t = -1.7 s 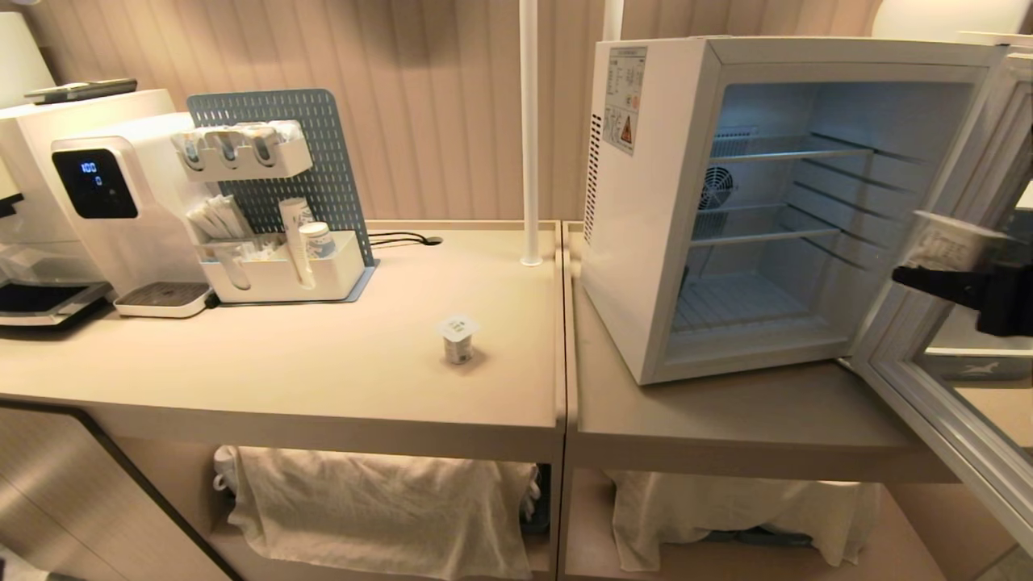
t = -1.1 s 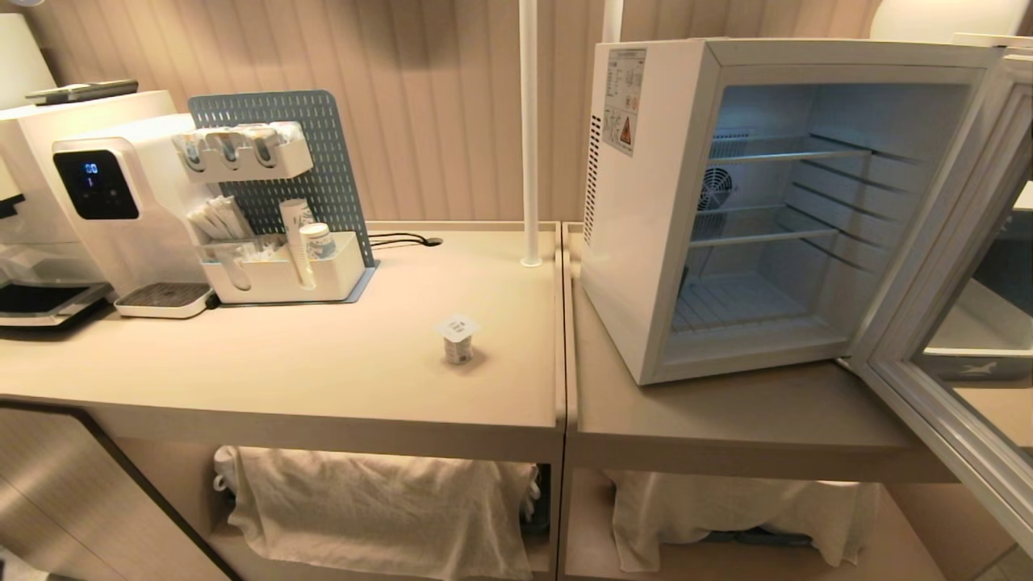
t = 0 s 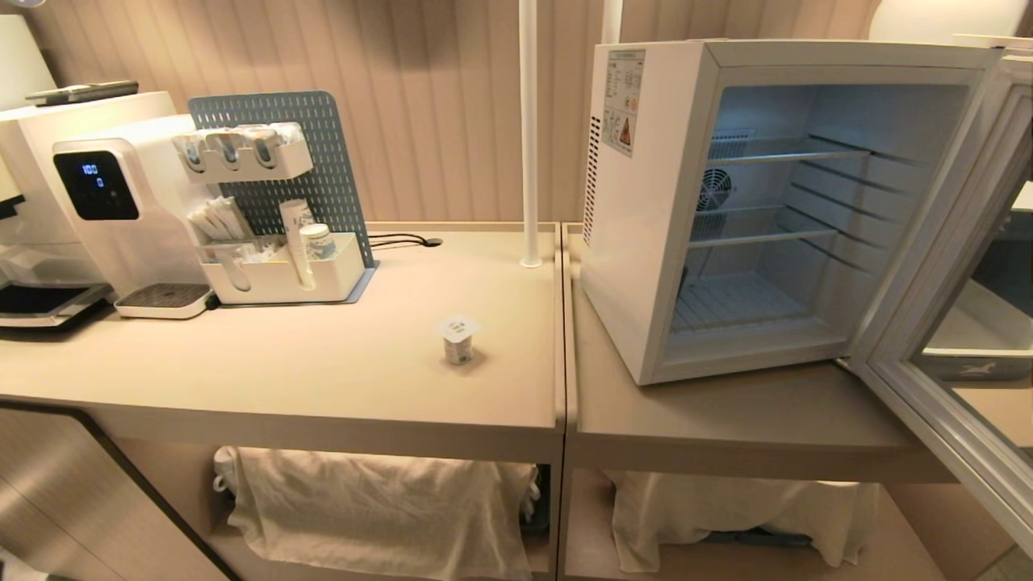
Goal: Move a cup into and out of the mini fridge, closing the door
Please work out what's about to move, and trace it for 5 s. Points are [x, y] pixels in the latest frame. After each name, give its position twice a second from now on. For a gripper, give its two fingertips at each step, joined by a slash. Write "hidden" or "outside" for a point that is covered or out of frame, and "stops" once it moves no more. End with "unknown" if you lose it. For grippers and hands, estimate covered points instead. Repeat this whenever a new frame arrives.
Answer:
white yogurt cup with orange-marked lid: hidden hidden hidden hidden hidden hidden hidden hidden hidden [952, 382] [792, 347]
mini fridge door with glass window: [988, 282] [988, 282] [996, 290] [1009, 303] [1019, 327] hidden hidden hidden hidden hidden hidden
robot's right gripper: outside outside outside outside outside outside outside outside outside [1012, 463]/outside [739, 386]/[759, 378]

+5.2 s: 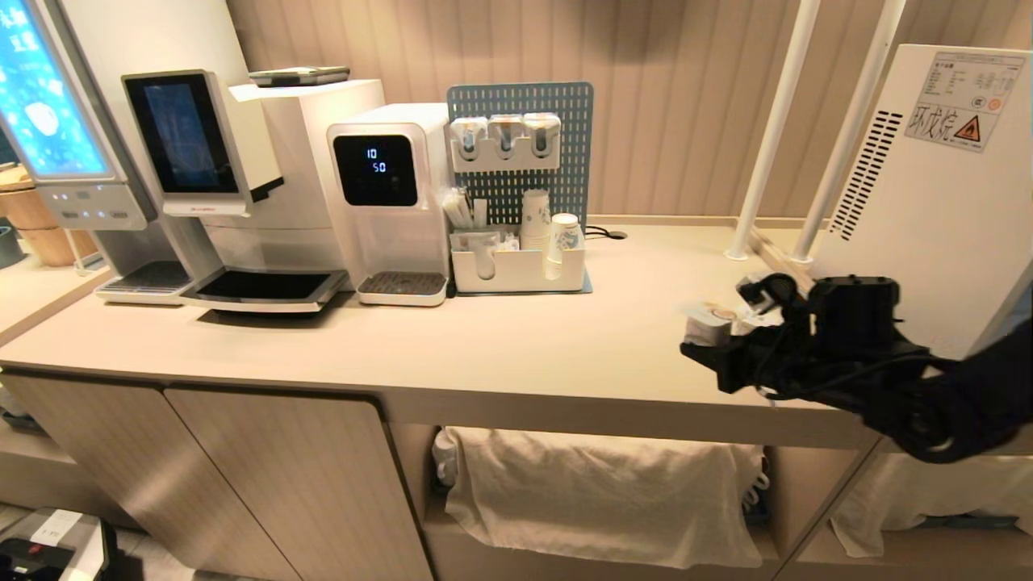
white yogurt cup with orange-marked lid: [709, 329] [662, 340] [659, 345] [659, 349] [659, 350] [659, 350] [659, 350] [659, 350] [659, 350] [659, 350] [642, 350]
robot's right gripper: [687, 359]/[708, 351] [647, 355]/[668, 348] [644, 377]/[664, 369] [650, 380]/[671, 373] [644, 380]/[677, 369] [652, 393]/[696, 377] [724, 412]/[764, 398] [954, 424]/[957, 423] outside outside outside

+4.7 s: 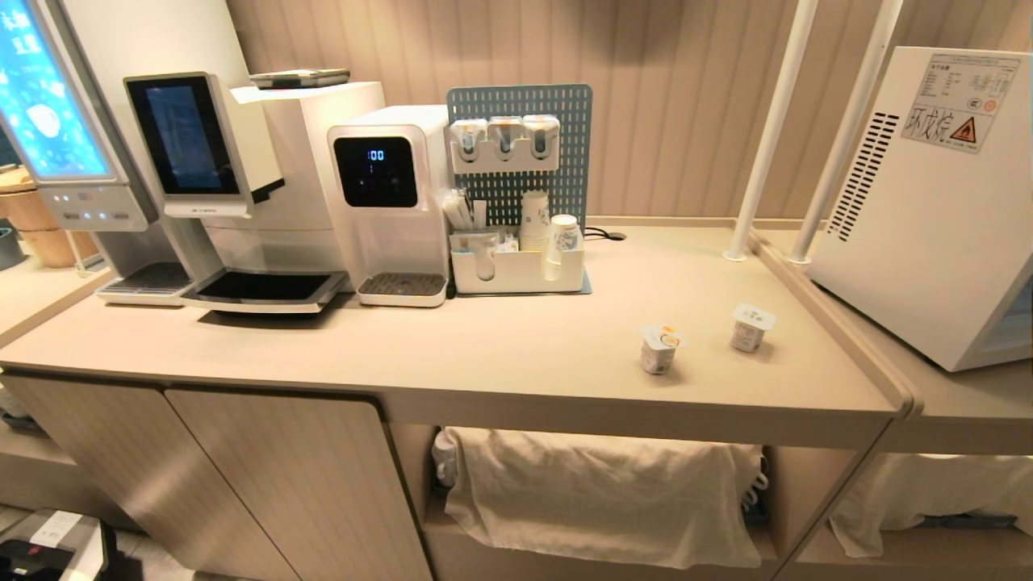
white yogurt cup with orange-marked lid: [659, 350] [627, 350] [596, 350] [534, 352] [474, 354] [411, 356] [350, 359] [290, 360] [229, 362] [174, 365] [147, 365]
mini fridge door with glass window: hidden hidden hidden [1025, 339] [1016, 319] [1004, 295] [979, 277] [937, 275] [894, 272] [841, 271] [802, 271]

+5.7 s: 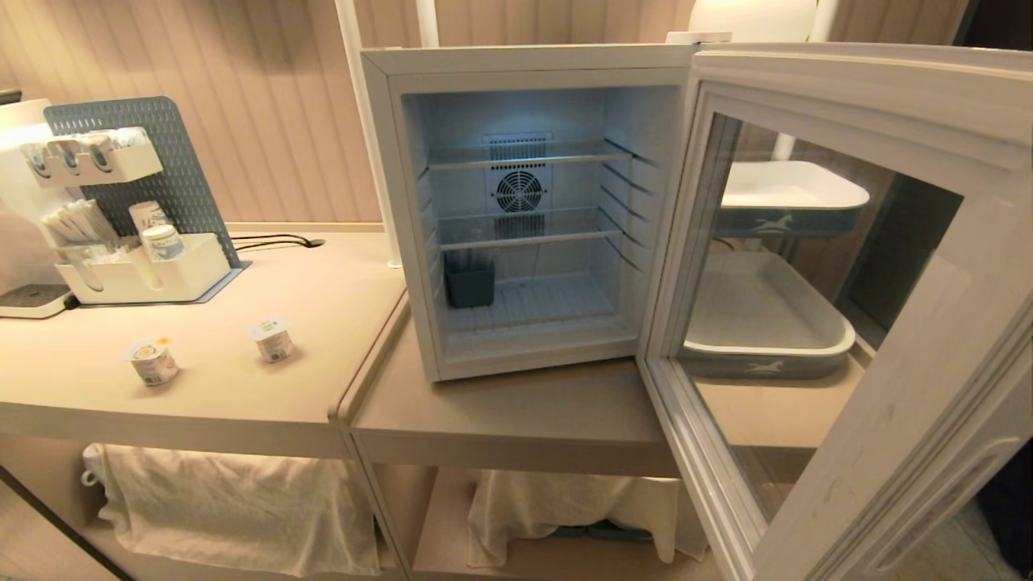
mini fridge door with glass window: [805, 271] [805, 271] [764, 271] [713, 270] [579, 259] [549, 242] stops
robot's right gripper: outside [933, 391]/[933, 391] [869, 409]/[867, 409] [720, 377]/[721, 377] [580, 296]/[582, 296] [519, 269]/[520, 269] [500, 288]/[502, 288] [511, 296]/[513, 296] [586, 293]/[588, 293] outside outside

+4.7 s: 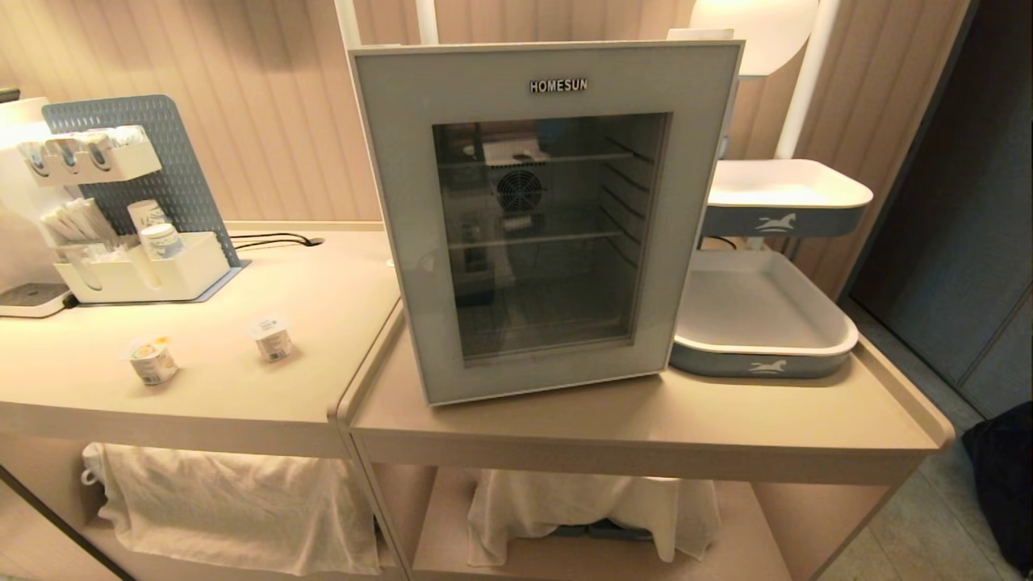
white yogurt cup with orange-marked lid: [153, 361] [153, 361] [153, 361] [154, 361] [168, 361] [227, 358] [285, 356] [345, 355] [404, 353] [463, 351] [499, 350]
mini fridge door with glass window: [549, 234] [549, 234] [549, 234] [549, 234] [568, 234] [652, 232] [726, 232] [807, 231] [875, 231] [938, 231] [972, 231]

